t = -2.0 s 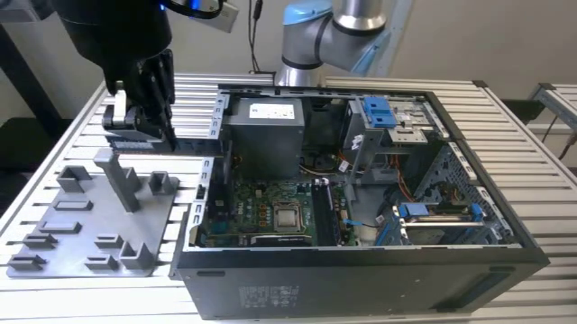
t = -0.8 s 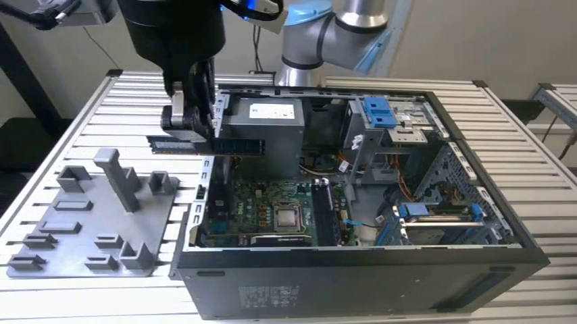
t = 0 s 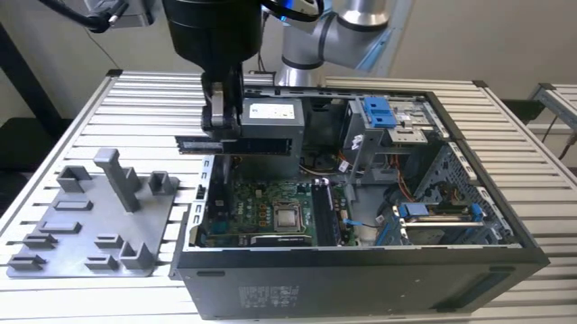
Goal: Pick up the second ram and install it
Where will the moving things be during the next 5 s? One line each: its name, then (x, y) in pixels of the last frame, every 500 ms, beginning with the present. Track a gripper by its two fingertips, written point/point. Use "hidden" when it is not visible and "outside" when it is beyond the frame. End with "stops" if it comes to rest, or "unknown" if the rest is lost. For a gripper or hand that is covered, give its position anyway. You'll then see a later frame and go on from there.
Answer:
black RAM stick: (234, 146) (251, 146) (268, 146) (285, 146) (301, 146) (317, 146) (334, 146) (350, 147) (358, 147) (363, 145) (362, 141)
gripper: (232, 147)/(232, 149) (249, 146)/(249, 149) (266, 146)/(266, 149) (282, 146)/(283, 148) (299, 146)/(299, 148) (315, 145)/(315, 148) (330, 145)/(331, 148) (345, 145)/(346, 148) (359, 146)/(360, 149) stops

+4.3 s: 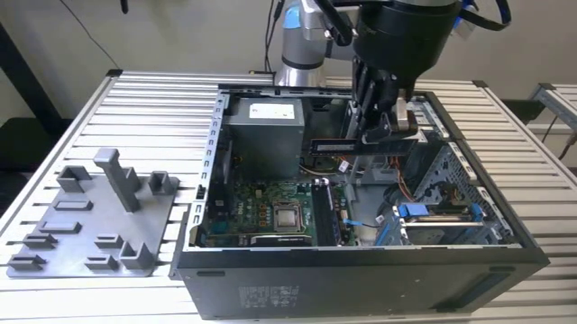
black RAM stick: (363, 147) (362, 143) (362, 138) (361, 134) (358, 126) (356, 120) (354, 114) (353, 111) stops
gripper: (361, 146)/(362, 149) (361, 146)/(362, 149) (360, 142)/(361, 144) (357, 134)/(358, 136) (355, 127)/(356, 129) (353, 120)/(354, 122) (351, 114)/(352, 116) (350, 110)/(351, 112) stops

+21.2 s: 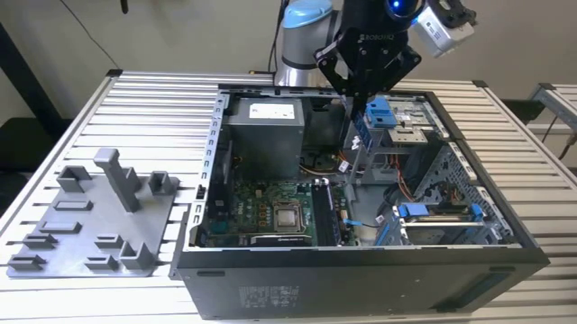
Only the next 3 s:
black RAM stick: (356, 116) (354, 119) (352, 123) (350, 127) (348, 131) stops
gripper: (356, 114)/(353, 114) (353, 116)/(350, 116) (350, 118)/(347, 118) (348, 120)/(345, 120) stops

